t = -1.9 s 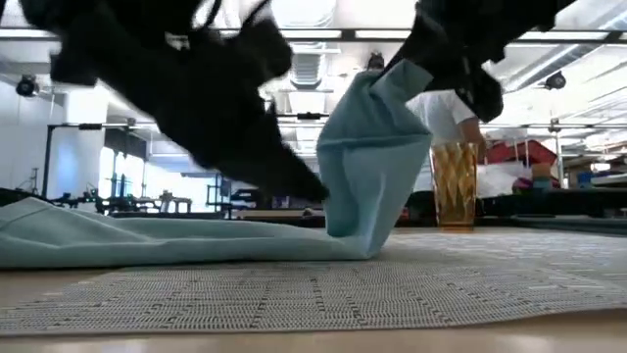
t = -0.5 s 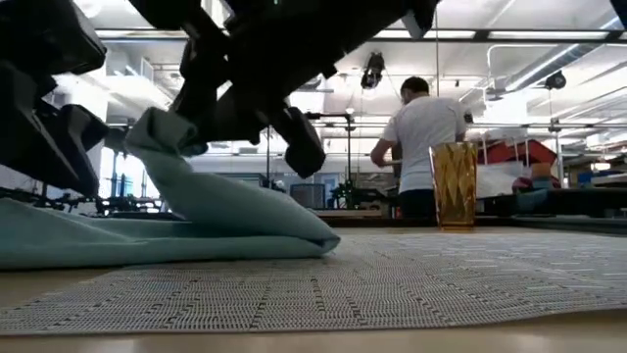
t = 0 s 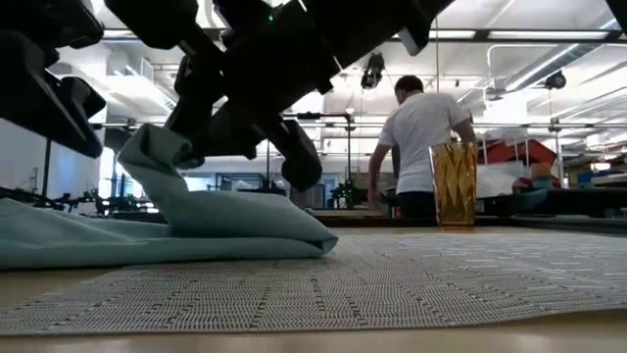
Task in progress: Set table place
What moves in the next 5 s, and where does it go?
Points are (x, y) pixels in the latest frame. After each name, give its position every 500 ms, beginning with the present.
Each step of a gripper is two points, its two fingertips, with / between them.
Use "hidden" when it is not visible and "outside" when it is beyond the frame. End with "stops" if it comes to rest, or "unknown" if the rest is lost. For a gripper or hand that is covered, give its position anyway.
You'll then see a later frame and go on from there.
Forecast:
light blue cloth napkin: (157, 226) (147, 221) (150, 231) (151, 238) (150, 239) (154, 236) (155, 236) (157, 238) (157, 239) (154, 242) (152, 243)
left gripper: (96, 157)/(102, 150) (100, 153)/(106, 146) (97, 127)/(103, 121) (104, 121)/(110, 115) (125, 143)/(131, 137) (128, 153)/(134, 147) (119, 169)/(126, 162) (80, 214)/(91, 209) (77, 191)/(90, 186) (22, 233)/(46, 228) (47, 202)/(64, 197)
right gripper: (155, 146)/(165, 153) (129, 117)/(139, 125) (104, 111)/(136, 136) (117, 135)/(154, 162) (190, 202)/(202, 208) (253, 219)/(259, 219) (236, 188)/(244, 190) (265, 215)/(275, 217) (237, 197)/(246, 200) (247, 237)/(260, 238) (285, 214)/(297, 217)

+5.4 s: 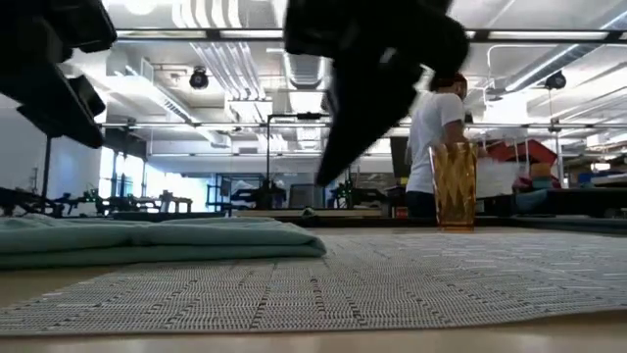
light blue cloth napkin: (152, 242) (152, 242) (152, 242) (153, 241) (154, 240) (154, 240) (154, 240) (155, 240) (161, 239) (176, 236) (203, 231)
left gripper: (96, 148)/(103, 142) (122, 211)/(127, 207) (104, 228)/(120, 224) (120, 227)/(132, 222) (141, 219)/(150, 215) (183, 191)/(188, 187) (205, 193)/(211, 188) (230, 214)/(235, 210) (260, 224)/(252, 219) (280, 227)/(267, 221) (284, 218)/(278, 213)
right gripper: (316, 182)/(322, 186) (396, 247)/(403, 252) (389, 246)/(398, 252) stops

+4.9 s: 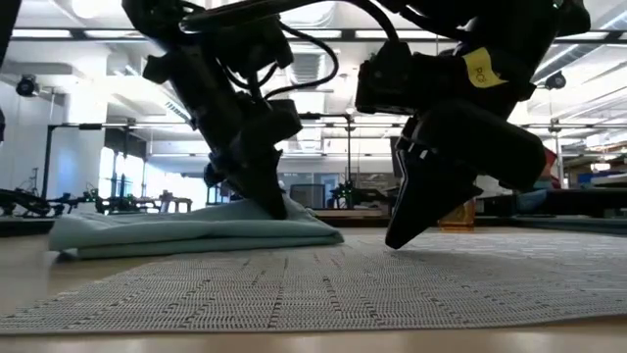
light blue cloth napkin: (199, 231) (220, 228) (218, 233) (218, 233) (217, 234) (219, 236) (236, 240) (242, 239) (249, 238) (222, 239) (187, 240)
grey woven placemat: (368, 277) (368, 277) (368, 277) (368, 277) (368, 277) (365, 279) (350, 286) (349, 287) (348, 288) (341, 287) (333, 285)
left gripper: (282, 219)/(276, 214) (290, 215)/(286, 210) (272, 183)/(281, 176) (176, 187)/(182, 183) (119, 236)/(134, 233) (122, 238)/(139, 235) (152, 245)/(166, 241) (200, 234)/(212, 229) (248, 224)/(258, 218) (191, 228)/(204, 223) (107, 236)/(126, 231)
right gripper: (386, 244)/(395, 250) (386, 244)/(395, 250) (386, 244)/(395, 250) (385, 244)/(394, 250) (385, 243)/(394, 249) (384, 243)/(393, 249) (392, 239)/(401, 244) (432, 216)/(439, 221) (471, 193)/(478, 198) (463, 208)/(472, 214) (443, 233)/(454, 241)

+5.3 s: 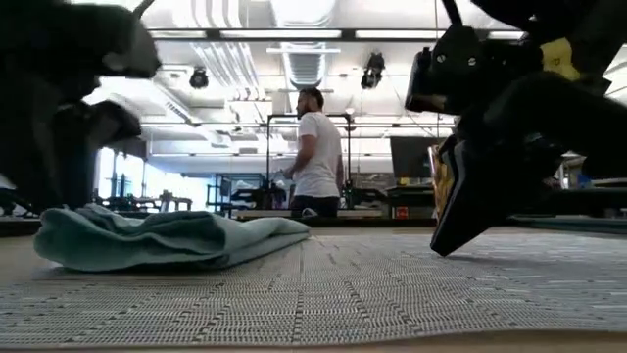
light blue cloth napkin: (167, 240) (173, 241) (186, 241) (189, 241) (189, 241) (189, 241) (184, 242) (178, 242) stops
left gripper: (57, 241)/(78, 236) (69, 245)/(91, 241) (93, 207)/(116, 209) (163, 152)/(182, 156) (274, 171)/(281, 165) (265, 199)/(272, 195) (224, 229)/(238, 224) (205, 238)/(221, 233) (230, 167)/(238, 161) (171, 176)/(179, 171) (143, 177)/(151, 173)
right gripper: (431, 248)/(443, 257) (430, 248)/(443, 257) (431, 249)/(444, 258) (431, 249)/(444, 257) (444, 217)/(454, 224) (459, 195)/(467, 199) (452, 240)/(461, 245) (452, 244)/(461, 250) (443, 190)/(450, 194) (419, 214)/(427, 220) (348, 209)/(356, 215)

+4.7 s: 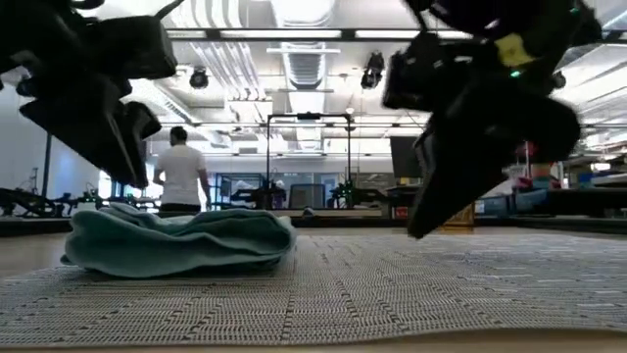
light blue cloth napkin: (177, 242) (177, 242) (177, 242) (170, 240) (170, 240) (154, 240) (138, 240) (125, 240) (117, 239) (110, 237) (84, 224)
grey woven placemat: (323, 283) (323, 283) (323, 283) (316, 277) (316, 277) (312, 277) (307, 277) (301, 277) (298, 277) (296, 274) (294, 262)
left gripper: (138, 189)/(147, 184) (147, 170)/(154, 165) (147, 170)/(154, 165) (148, 170)/(155, 165) (145, 170)/(152, 165) (132, 201)/(143, 196) (118, 232)/(135, 227) (109, 238)/(127, 233) (101, 238)/(120, 233) (95, 238)/(114, 234) (80, 239)/(99, 234)
right gripper: (409, 233)/(417, 239) (308, 192)/(315, 198) (426, 227)/(442, 232) (366, 240)/(376, 249) (335, 195)/(342, 200) (360, 218)/(368, 224) (384, 241)/(394, 247) (375, 246)/(385, 252) (374, 238)/(383, 243) (398, 228)/(405, 233) (404, 243)/(414, 248)

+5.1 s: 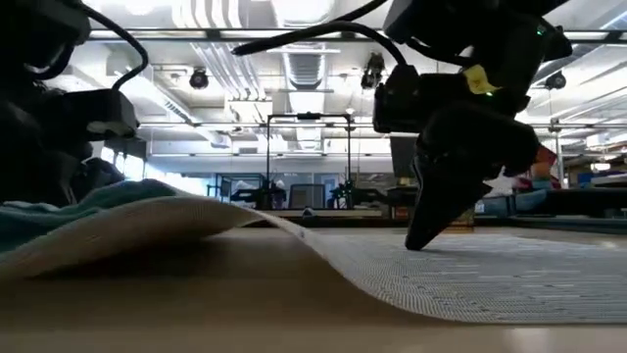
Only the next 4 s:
light blue cloth napkin: (78, 222) (90, 240) (96, 240) stops
grey woven placemat: (294, 260) (291, 277) (298, 278) stops
left gripper: (76, 239)/(96, 234) (55, 239)/(74, 234) (106, 210)/(114, 204) (103, 217)/(111, 212) (103, 218)/(112, 214) (106, 218)/(115, 213) (108, 219)/(117, 214) (110, 216)/(119, 211) (112, 213)/(120, 208)
right gripper: (406, 246)/(415, 251) (402, 246)/(410, 251) (527, 188)/(537, 189) (625, 201)/(625, 203) outside outside outside outside outside

